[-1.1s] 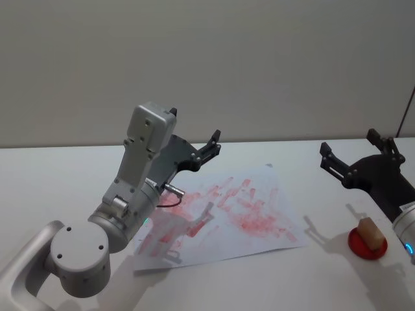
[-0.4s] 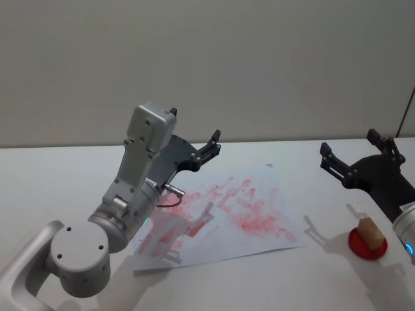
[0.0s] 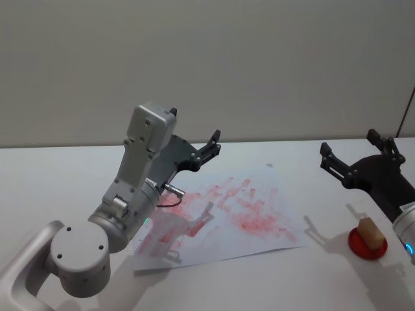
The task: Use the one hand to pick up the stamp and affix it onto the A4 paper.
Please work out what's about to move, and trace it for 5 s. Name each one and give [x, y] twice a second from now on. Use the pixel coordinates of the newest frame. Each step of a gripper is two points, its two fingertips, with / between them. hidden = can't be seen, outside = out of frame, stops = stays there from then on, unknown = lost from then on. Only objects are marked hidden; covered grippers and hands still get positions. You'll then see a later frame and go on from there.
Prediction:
wooden stamp: [370, 234] [370, 234] [370, 234] [370, 234] [370, 234] [370, 234] [369, 228] [367, 221] [353, 204] [320, 182] [288, 195]
robot's right gripper: [324, 149]/[367, 135] [342, 168]/[387, 156] [374, 204]/outside [365, 221]/[409, 207] [358, 232]/[399, 218] [354, 228]/[386, 217] [360, 224]/[374, 219] [362, 223]/[371, 220] [349, 195]/[358, 191] [310, 170]/[318, 165] [280, 188]/[288, 183]

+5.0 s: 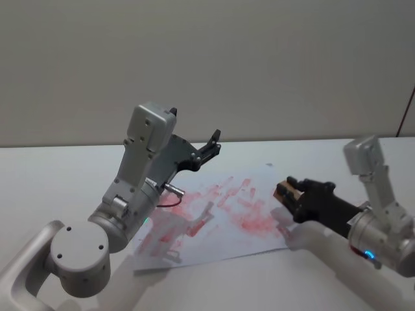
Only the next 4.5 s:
wooden stamp: [288, 195] [275, 211] [273, 202] [287, 181] [329, 179] [365, 201] [375, 217] [373, 226] [371, 228] [370, 230]
robot's right gripper: [280, 188]/[288, 183] [265, 206]/[272, 201] [261, 199]/[268, 193] [276, 170]/[284, 165] [323, 170]/[332, 166] [359, 194]/[368, 190] [368, 211]/[378, 207] [363, 220]/[372, 216] [352, 225]/[377, 215] [345, 230]/[383, 214]

